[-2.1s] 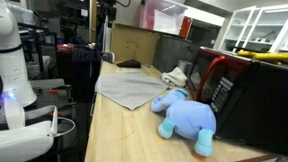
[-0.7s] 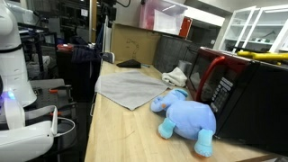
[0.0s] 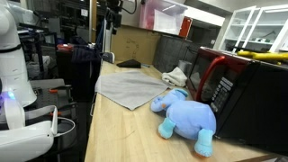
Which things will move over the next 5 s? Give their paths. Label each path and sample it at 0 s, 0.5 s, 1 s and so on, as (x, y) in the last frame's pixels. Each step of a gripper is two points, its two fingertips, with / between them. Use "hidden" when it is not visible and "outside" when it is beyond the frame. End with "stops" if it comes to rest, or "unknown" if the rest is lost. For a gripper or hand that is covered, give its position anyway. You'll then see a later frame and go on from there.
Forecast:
gripper: (115, 35)/(109, 30) (121, 60)/(116, 55) (120, 82)/(116, 75) (117, 96)/(113, 87) (118, 103)/(116, 94) (125, 102)/(125, 95) (125, 101)/(127, 93) (124, 99)/(125, 92) (122, 103)/(125, 94) (118, 118)/(124, 102) (116, 115)/(124, 100)

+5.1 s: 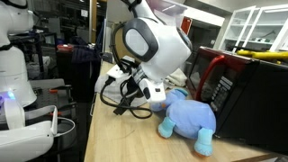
grey cloth: (130, 88) (130, 88) (130, 88) (130, 88) (130, 88) (130, 87) (131, 86) (131, 85) (131, 85) (132, 84) (134, 82)
gripper: (116, 113)/(125, 98) (124, 105)/(131, 91) (128, 108)/(133, 93) (128, 110)/(133, 97) (129, 110)/(130, 106) (128, 108)/(129, 106) (125, 97)/(126, 96) (123, 86)/(124, 85) (127, 79)/(128, 79) (130, 75)/(131, 75) (139, 70)/(140, 70)

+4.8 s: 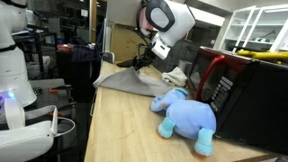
grey cloth: (133, 83) (135, 82) (140, 81) (144, 81) stops
gripper: (135, 71)/(136, 71) (144, 70)/(145, 70) (155, 69)/(156, 69) (164, 76)/(165, 76) (169, 84)/(172, 84) (168, 75)/(178, 74) (151, 73)/(161, 71) (129, 73)/(137, 69) (117, 70)/(124, 63) (116, 71)/(123, 63) (120, 69)/(126, 61)

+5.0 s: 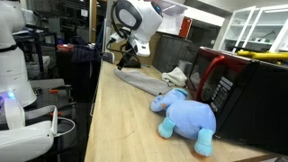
gripper: (120, 69)/(126, 61) (124, 67)/(128, 59) (121, 66)/(124, 57) (120, 67)/(122, 58) (123, 74)/(125, 65) (124, 79)/(126, 70) (126, 78)/(128, 70) (126, 79)/(129, 70) (125, 77)/(128, 68) (124, 75)/(126, 69) (126, 72)/(126, 72)

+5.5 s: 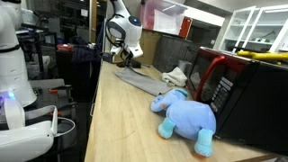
gripper: (127, 66)/(128, 66) (125, 59)/(125, 59) (127, 56)/(128, 55) (134, 58)/(138, 52) (145, 64)/(150, 56) (152, 70)/(157, 63) (160, 75)/(164, 68) (161, 80)/(165, 73) (161, 79)/(165, 73) stops

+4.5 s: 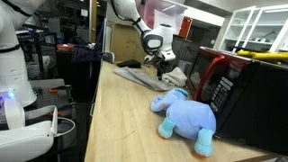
gripper: (161, 80)/(164, 74) (159, 79)/(163, 73) (160, 80)/(163, 74) (159, 80)/(162, 74) (160, 79)/(162, 76) (161, 79)/(162, 78) (161, 81)/(163, 77) (160, 81)/(161, 76) (159, 83)/(160, 78) stops

